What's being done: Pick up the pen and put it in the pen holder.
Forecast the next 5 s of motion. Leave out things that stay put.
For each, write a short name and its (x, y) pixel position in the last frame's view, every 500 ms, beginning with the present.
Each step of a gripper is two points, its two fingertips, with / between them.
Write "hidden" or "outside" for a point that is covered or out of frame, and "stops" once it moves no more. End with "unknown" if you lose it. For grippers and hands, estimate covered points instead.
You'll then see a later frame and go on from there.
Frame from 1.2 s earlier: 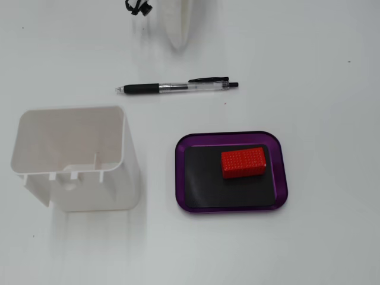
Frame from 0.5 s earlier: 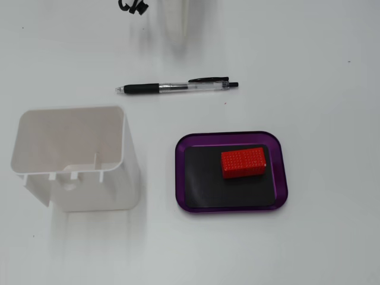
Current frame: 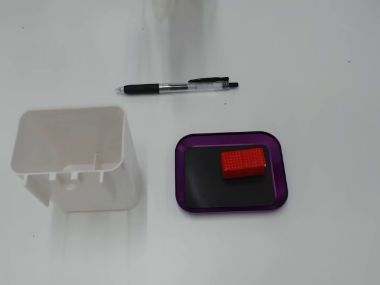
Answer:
black and clear pen: (177, 87) (177, 87) (177, 87) (177, 85) (184, 68) hidden (132, 82) (121, 109) (108, 142) (97, 169) (97, 169)
white robot gripper: (160, 18)/(165, 17) (179, 86)/(179, 67) (178, 103)/(178, 77) (179, 93)/(179, 82) (188, 76)/(188, 66) outside (115, 85)/(135, 81) (101, 109)/(127, 102) (84, 138)/(116, 129) (70, 161)/(107, 150) outside

